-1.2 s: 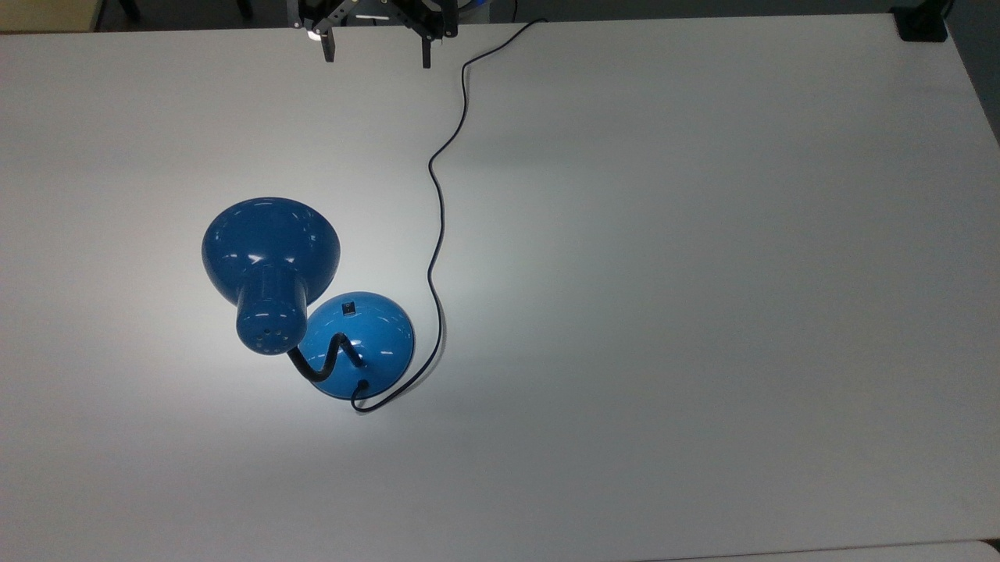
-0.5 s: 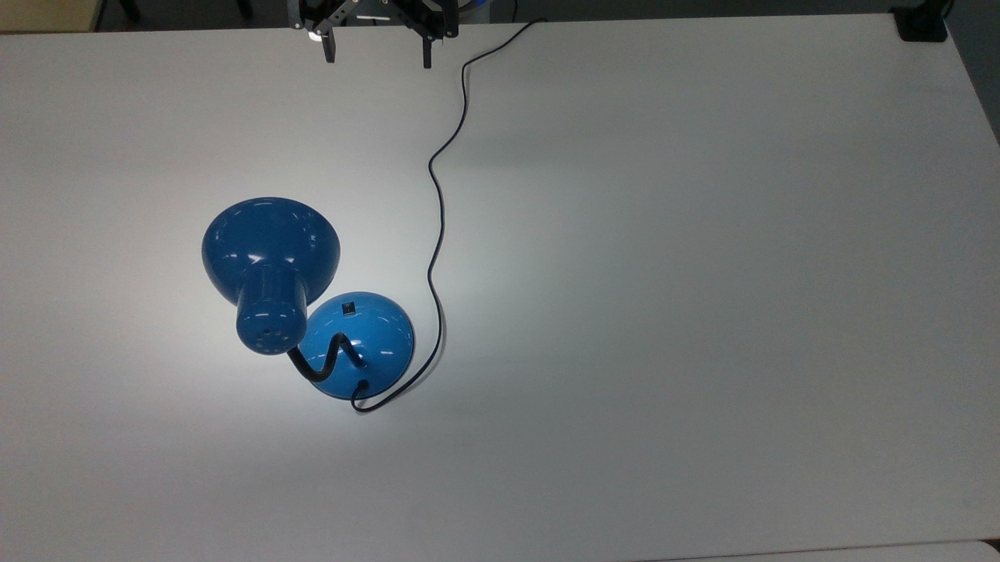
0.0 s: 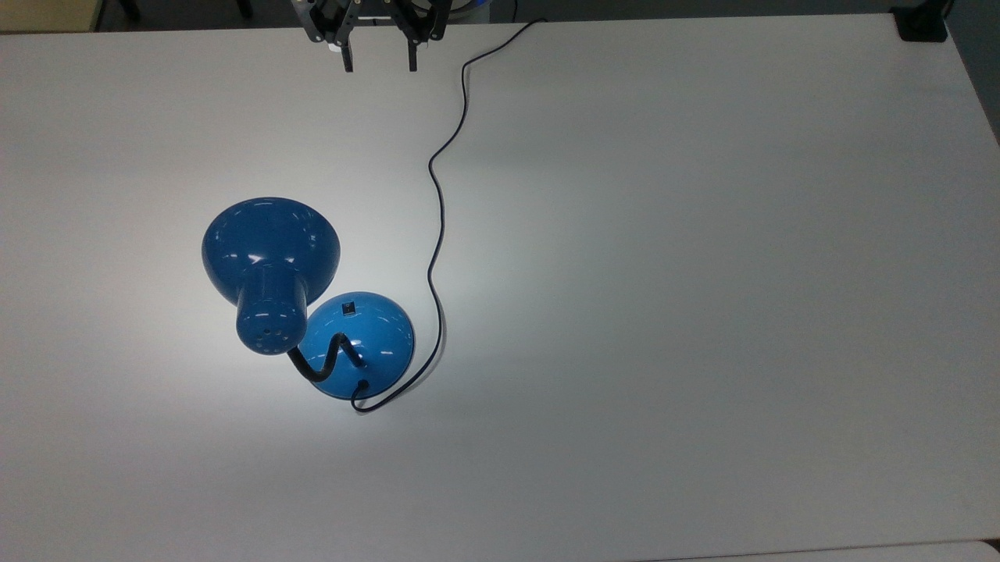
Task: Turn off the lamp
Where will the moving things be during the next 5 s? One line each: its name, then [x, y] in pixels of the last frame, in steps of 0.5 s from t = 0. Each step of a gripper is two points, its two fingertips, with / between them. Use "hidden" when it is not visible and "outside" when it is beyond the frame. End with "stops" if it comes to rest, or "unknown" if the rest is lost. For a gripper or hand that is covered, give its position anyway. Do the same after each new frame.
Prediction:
black robot gripper: [348, 70]/[412, 70] [375, 76]/[383, 76] [352, 100]/[360, 100] [316, 157]/[322, 157] [308, 211]/[315, 211] [314, 253]/[321, 253] [333, 286]/[339, 285] [343, 304]/[349, 303] [343, 301]/[349, 300] [357, 243]/[364, 242] [390, 133]/[403, 133]

